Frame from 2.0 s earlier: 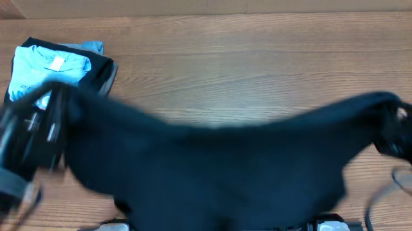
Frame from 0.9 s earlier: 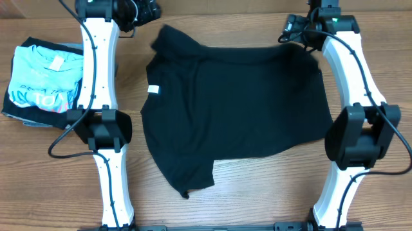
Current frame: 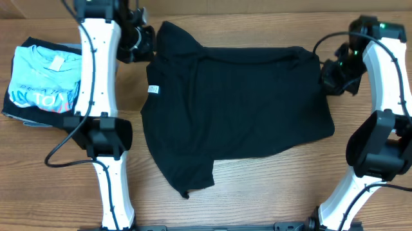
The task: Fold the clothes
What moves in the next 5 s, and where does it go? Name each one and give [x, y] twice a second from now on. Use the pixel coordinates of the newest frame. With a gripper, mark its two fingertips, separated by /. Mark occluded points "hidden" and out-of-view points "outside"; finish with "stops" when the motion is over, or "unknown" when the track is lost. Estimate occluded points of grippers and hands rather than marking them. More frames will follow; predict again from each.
robot's left gripper: [155, 61]/[155, 61] [163, 106]/[164, 106] [148, 126]/[150, 126] [132, 124]/[132, 124] [126, 108]/[167, 107] stops
robot's right gripper: [320, 96]/[320, 96] [309, 129]/[309, 129] [321, 152]/[321, 152] [336, 145]/[336, 145] [332, 130]/[338, 136] [307, 147]/[314, 157] [307, 143]/[314, 153] [308, 152]/[308, 152] [312, 137]/[312, 137] [306, 118]/[312, 125] [309, 136]/[319, 149]

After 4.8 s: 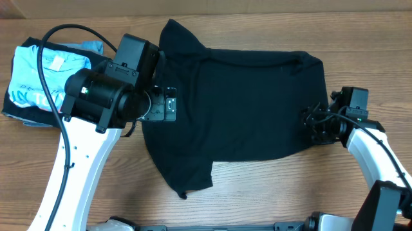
black T-shirt: [226, 107] [226, 107] [225, 106] [223, 106] [221, 105] [222, 105] [222, 105] [223, 105] [231, 107] [244, 115] [252, 121]
robot's right gripper: [299, 116]/[308, 124] [311, 138]/[320, 152] [313, 145]/[313, 145] [300, 122]/[300, 123] [279, 107]/[294, 113] [302, 113]/[315, 121] [301, 115]/[313, 123] [315, 120]/[318, 123] [334, 147]/[334, 147] [361, 168]/[361, 168] [357, 158]/[377, 186]

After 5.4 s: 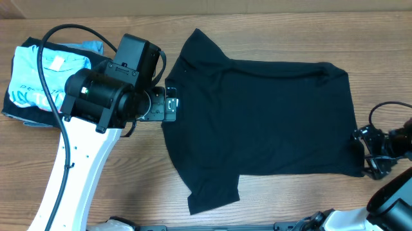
robot's left gripper: [127, 107]/[168, 106] [131, 95]/[172, 94] [147, 75]/[165, 74] [187, 90]/[188, 90] [200, 67]/[204, 68] [195, 45]/[215, 57] [206, 66]/[216, 76] [209, 37]/[211, 39] [214, 30]/[220, 33] [217, 46]/[221, 47] [212, 74]/[214, 74]
robot's right gripper: [344, 140]/[360, 169] [267, 124]/[293, 135] [268, 126]/[292, 133] [280, 125]/[280, 125] [280, 120]/[280, 120] [279, 115]/[279, 115] [278, 113]/[280, 113] [278, 113]/[280, 113] [285, 95]/[285, 95] [288, 82]/[288, 82] [299, 82]/[299, 82]

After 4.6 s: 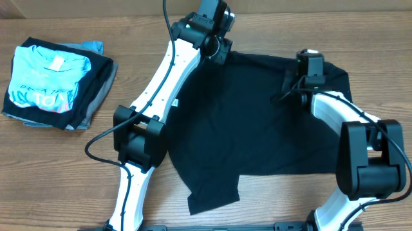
black T-shirt: [252, 119] [252, 119] [252, 119] [253, 119] [253, 119] [253, 119] [256, 116] [259, 114] stops
robot's left gripper: [217, 51]/[220, 52] [212, 76]/[213, 77] [207, 81]/[207, 81] [205, 82]/[206, 82] [199, 82]/[211, 84] [192, 82]/[209, 86] [189, 81]/[207, 85] [182, 82]/[200, 84] [164, 57]/[191, 57] [139, 84]/[163, 79] [166, 134]/[192, 132]
robot's right gripper: [292, 79]/[292, 79] [300, 81]/[300, 81] [303, 69]/[303, 69] [319, 68]/[319, 68] [322, 60]/[351, 64] [318, 79]/[331, 77] [327, 68]/[327, 68] [331, 40]/[359, 35] [340, 54]/[373, 59] [377, 91]/[398, 119] [354, 122]/[370, 151]

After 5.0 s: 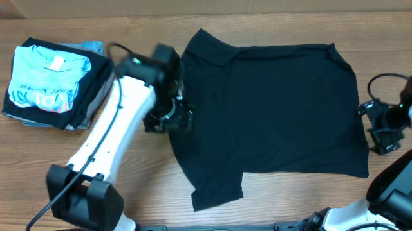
robot's left gripper: [166, 134]/[192, 132] [168, 154]/[195, 151] [169, 146]/[199, 143] [168, 145]/[198, 142] [169, 142]/[198, 140] [169, 141]/[199, 139] [168, 141]/[198, 138] [168, 140]/[198, 138] [169, 138]/[199, 136] [167, 144]/[196, 141] [170, 165]/[199, 167]
robot's right gripper: [354, 122]/[370, 151] [348, 152]/[363, 179] [350, 152]/[363, 180] [351, 152]/[362, 180] [354, 145]/[366, 175] [362, 150]/[370, 177] [357, 153]/[365, 179] [355, 159]/[361, 177] [356, 163]/[360, 174] [356, 167]/[356, 167] [355, 164]/[355, 164]

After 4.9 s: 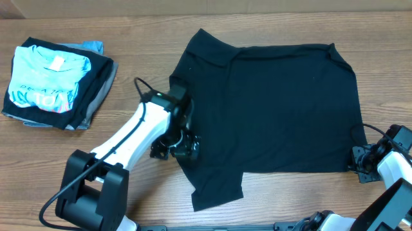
black T-shirt: [259, 114] [259, 114] [259, 114] [259, 114] [260, 112] [260, 110] [260, 107] [260, 103] [260, 96] [259, 90] [259, 89]
robot's left gripper: [167, 160]/[196, 161] [176, 186]/[204, 196] [179, 190]/[206, 200] [183, 188]/[206, 196] [196, 190]/[198, 191] [196, 185]/[197, 185] [188, 162]/[188, 162] [191, 135]/[191, 135] [185, 120]/[185, 120] [186, 107]/[186, 107] [187, 103]/[187, 103]
robot's right gripper: [355, 165]/[355, 165] [355, 163]/[355, 164] [355, 163]/[355, 163] [355, 163]/[355, 163] [354, 162]/[354, 162] [351, 166]/[351, 166] [350, 156]/[350, 156] [354, 143]/[354, 143] [354, 133]/[354, 133] [348, 117]/[348, 117] [353, 106]/[353, 106]

